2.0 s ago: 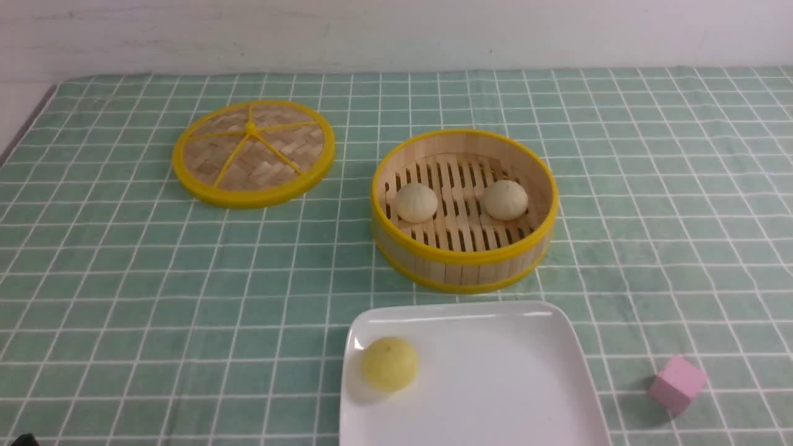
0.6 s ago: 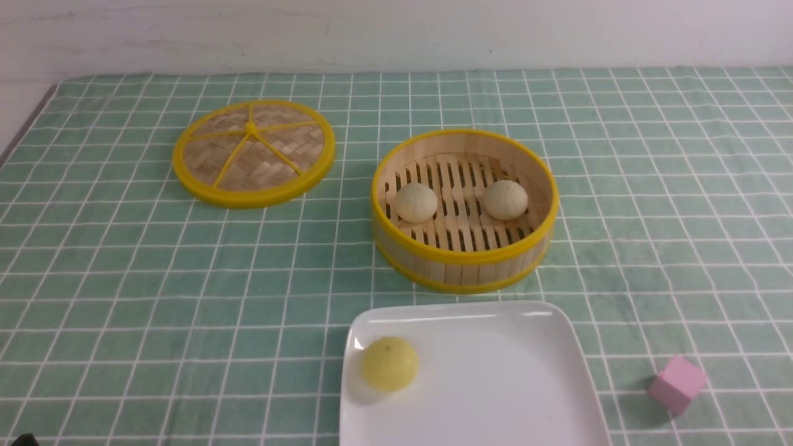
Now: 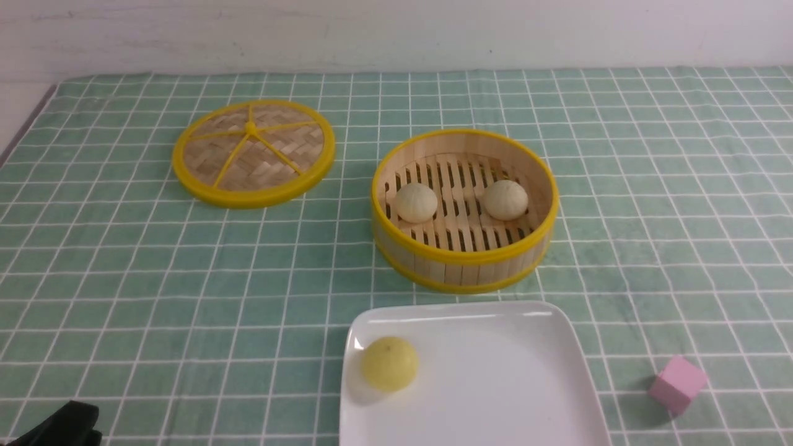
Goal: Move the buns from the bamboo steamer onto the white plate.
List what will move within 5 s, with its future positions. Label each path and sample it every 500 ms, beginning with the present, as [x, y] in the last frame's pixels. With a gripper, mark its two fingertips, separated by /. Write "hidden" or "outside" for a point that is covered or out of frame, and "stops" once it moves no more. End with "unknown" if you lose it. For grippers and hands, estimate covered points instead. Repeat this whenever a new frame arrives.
pale round bun: [504, 199] [504, 199] [504, 199] [506, 199] [512, 199] [564, 222] [541, 369] [537, 374] stops
pale round bun: [415, 202] [415, 202] [415, 202] [415, 202] [415, 202] [415, 202] [415, 202] [415, 202] [415, 202] [417, 194] [430, 163]
robot's left gripper: [86, 432]/[83, 409] [52, 384]/[53, 384] outside [125, 445]/[127, 444] [124, 434]/[128, 432] [122, 429]/[129, 426] [120, 418]/[130, 413] [210, 264]/[233, 250] [383, 192]/[415, 188] [397, 179]/[430, 184] [432, 121]/[435, 121]
robot's right gripper: outside outside [621, 342]/[624, 341] [514, 180]/[543, 171] [490, 202]/[508, 195] [558, 203]/[561, 202] [526, 355]/[545, 350] [644, 320]/[664, 306] outside [781, 401]/[782, 401] [777, 401]/[778, 400]

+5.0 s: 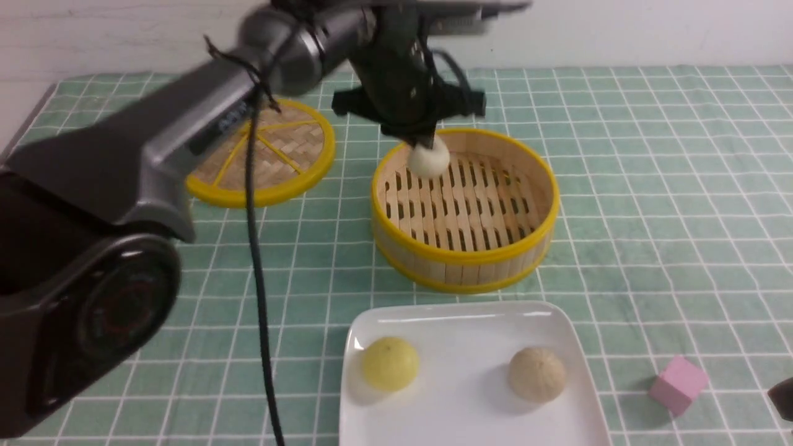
pale round bun: [428, 157] [459, 250] [471, 350] [475, 399] [472, 404] stops
robot's left gripper: [427, 142]/[430, 142] [466, 260]/[470, 261] [480, 384]/[491, 387] [451, 346]/[495, 361] [467, 329]/[470, 330] [472, 324]/[472, 324] [455, 302]/[457, 303] [375, 253]/[377, 254] [149, 339]/[152, 340] [102, 353]/[106, 354] [192, 347]/[197, 349]
robot's right gripper: [777, 401]/[778, 400] [777, 400]/[779, 399] outside outside outside outside outside outside outside stops

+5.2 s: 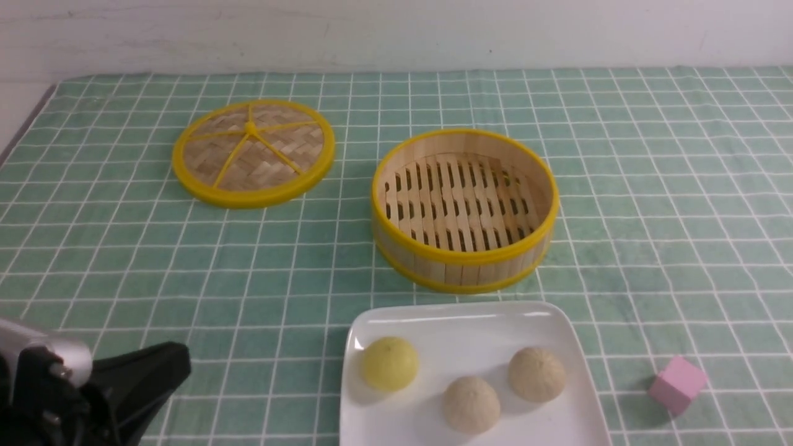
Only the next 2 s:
robot's left gripper: [180, 353]/[186, 355] outside/[3, 415] [28, 445]/[38, 444] stops

